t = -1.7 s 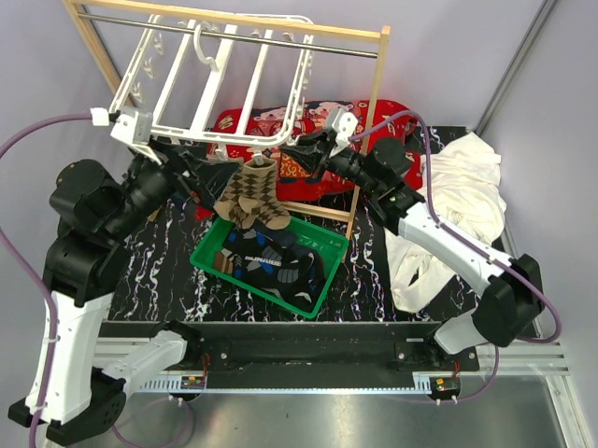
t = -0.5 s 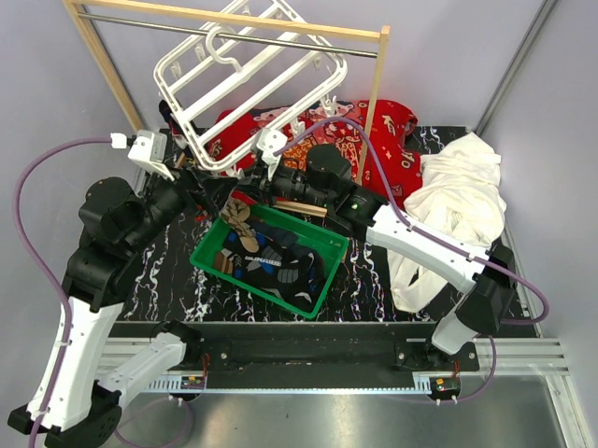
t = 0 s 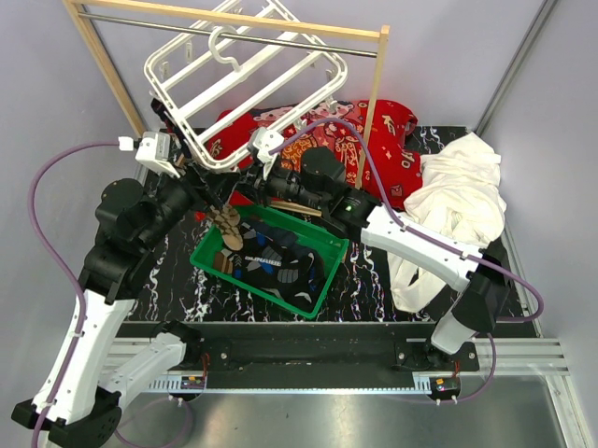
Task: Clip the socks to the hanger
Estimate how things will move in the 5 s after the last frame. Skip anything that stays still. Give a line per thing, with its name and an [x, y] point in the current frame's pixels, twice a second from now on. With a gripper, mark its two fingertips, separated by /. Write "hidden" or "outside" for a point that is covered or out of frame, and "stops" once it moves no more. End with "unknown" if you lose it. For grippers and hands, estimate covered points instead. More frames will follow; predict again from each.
white plastic clip hanger: [243, 80] [235, 79] [228, 77] [223, 76] [220, 76] [216, 75] [214, 74] [213, 74] [210, 73] [199, 73] [196, 73]
black sock with blue and grey patches: [268, 262] [268, 262] [268, 262] [268, 262] [268, 262] [268, 262] [269, 263] [270, 266] [274, 265] [289, 254] [292, 261]
robot's left gripper: [220, 171]/[240, 172] [226, 167]/[237, 167] [231, 165]/[238, 165] [229, 160]/[235, 161] [230, 162]/[235, 161] [231, 163]/[236, 163] [231, 163]/[235, 162] [231, 162]/[235, 161] [229, 159]/[233, 159] stops
robot's right gripper: [226, 182]/[229, 177] [226, 178]/[228, 173] [228, 176]/[231, 171] [222, 199]/[235, 177] [259, 232]/[274, 207] [264, 253]/[272, 237] [251, 271]/[256, 259] [253, 273]/[253, 271] [261, 260]/[261, 260] [273, 233]/[273, 233] [282, 259]/[284, 257]

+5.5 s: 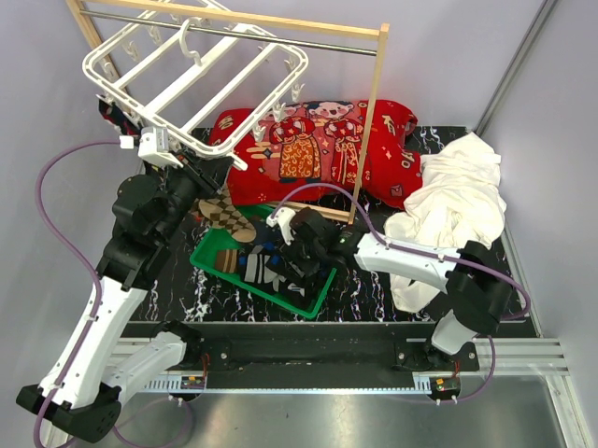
black sock with blue and grey patches: [292, 262] [294, 260] [294, 262] [294, 259] [295, 249] [292, 222] [292, 205] [287, 193] [283, 189] stops
robot's right gripper: [289, 268]/[296, 258] [274, 249]/[284, 236] [279, 261]/[283, 254] [281, 251]/[283, 249] [283, 243]/[283, 243] [276, 191]/[276, 191] [278, 168]/[278, 168] [271, 156]/[271, 156] [268, 151]/[268, 151] [265, 150]/[265, 150] [272, 156]/[272, 156]

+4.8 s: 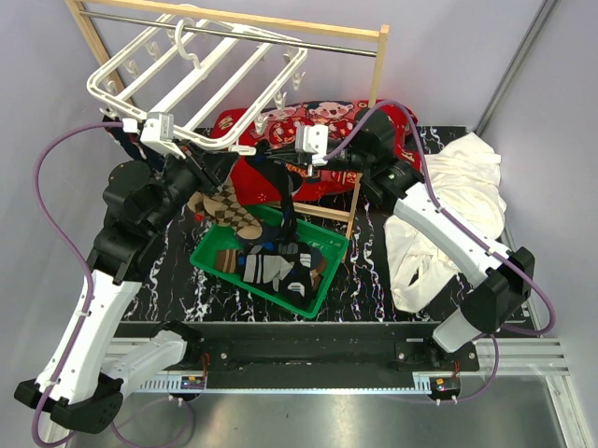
black sock with blue and grey patches: [281, 189] [282, 188] [283, 188] [283, 187] [281, 187] [281, 187] [281, 186] [278, 183] [276, 181] [272, 183] [252, 199]
robot's left gripper: [233, 152]/[236, 152] [231, 152]/[235, 152] [231, 152]/[235, 152] [230, 152]/[234, 152] [230, 152]/[234, 152] [230, 152]/[233, 152] [229, 152]/[232, 152] [231, 151]/[235, 151] [233, 151]/[237, 151] [221, 150]/[244, 152] [210, 153]/[240, 153]
robot's right gripper: [268, 153]/[268, 153] [273, 157]/[273, 157] [272, 153]/[272, 153] [271, 149]/[271, 149] [268, 150]/[268, 150] [269, 150]/[269, 150] [267, 149]/[267, 149] [263, 146]/[263, 146] [260, 143]/[260, 143] [257, 143]/[257, 142] [258, 164]/[262, 140]

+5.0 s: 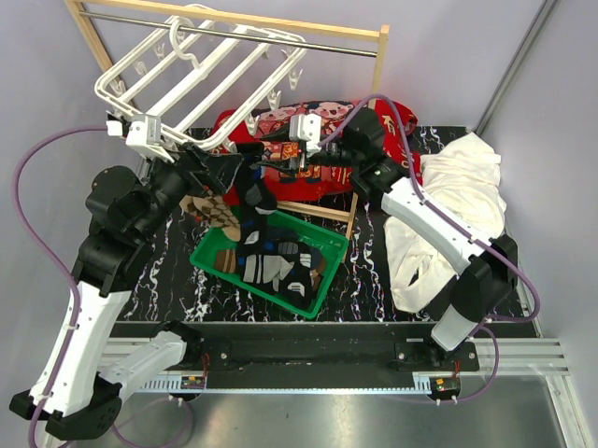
white plastic clip hanger: [200, 79] [197, 79] [199, 79] [200, 79] [207, 78] [218, 78] stops
black sock with blue and grey patches: [253, 199] [238, 203] [234, 204] [238, 207] [244, 211] [227, 214] [213, 215] stops
robot's left gripper: [210, 153]/[240, 153] [204, 155]/[235, 156] [200, 156]/[231, 158] [204, 157]/[235, 161] [218, 149]/[245, 159] [209, 152]/[237, 156] [198, 144]/[221, 146] [207, 136]/[226, 137] [207, 140]/[225, 139] [202, 145]/[222, 142] [213, 138]/[230, 136]
robot's right gripper: [257, 162]/[259, 139] [258, 140]/[268, 118] [244, 143]/[254, 123] [238, 134]/[244, 122] [239, 145]/[241, 141] [221, 148]/[223, 143] [217, 146]/[219, 141] [216, 151]/[218, 146] stops

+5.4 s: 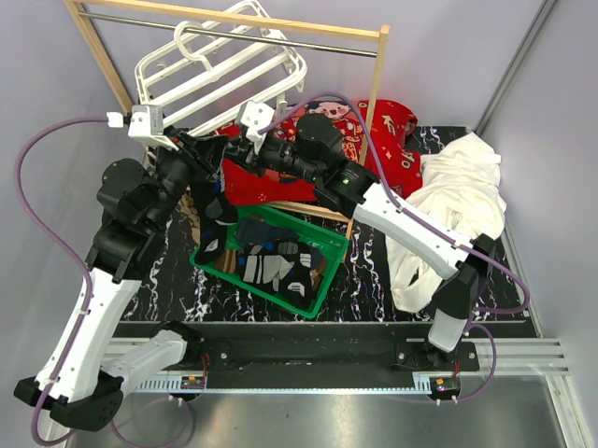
black sock with blue and grey patches: [212, 211] [211, 210] [213, 210] [210, 209] [205, 209] [200, 210] [198, 210] [206, 209] [212, 209] stops
black sock with blue and grey patches: [290, 266] [290, 266] [290, 266] [290, 266] [290, 268] [291, 270] [291, 271] [288, 264] [286, 251] [284, 225] [271, 198]
robot's right gripper: [218, 150]/[220, 146] [236, 191]/[247, 168] [278, 250]/[290, 233] [257, 249]/[263, 237] [262, 262]/[267, 247] [251, 265]/[254, 248] [251, 264]/[252, 261] [255, 246]/[255, 246] [270, 216]/[270, 216] [272, 180]/[272, 180] [259, 163]/[259, 163]

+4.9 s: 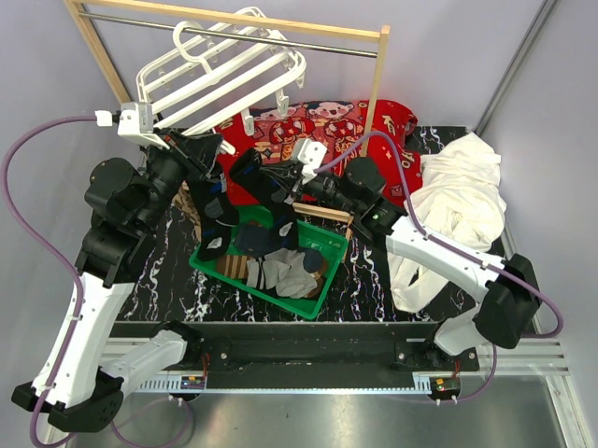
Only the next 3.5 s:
black sock with blue and grey patches: [213, 208] [209, 211] [212, 211] [208, 213] [211, 211] [222, 215] stops
black sock with blue and grey patches: [274, 200] [264, 191] [263, 185] [267, 188] [256, 196] [245, 202] stops
robot's left gripper: [217, 134]/[220, 134] [218, 134]/[220, 134] [218, 135]/[221, 135] [206, 136]/[233, 136] [183, 137]/[218, 137] [103, 179]/[143, 173] [65, 248]/[103, 235] [80, 265]/[118, 251]
robot's right gripper: [262, 166]/[262, 166] [255, 156]/[255, 156] [251, 149]/[251, 149] [249, 149]/[249, 149] [240, 159]/[250, 134] [279, 160]/[308, 131] [394, 182]/[435, 179] [430, 211]/[471, 214]

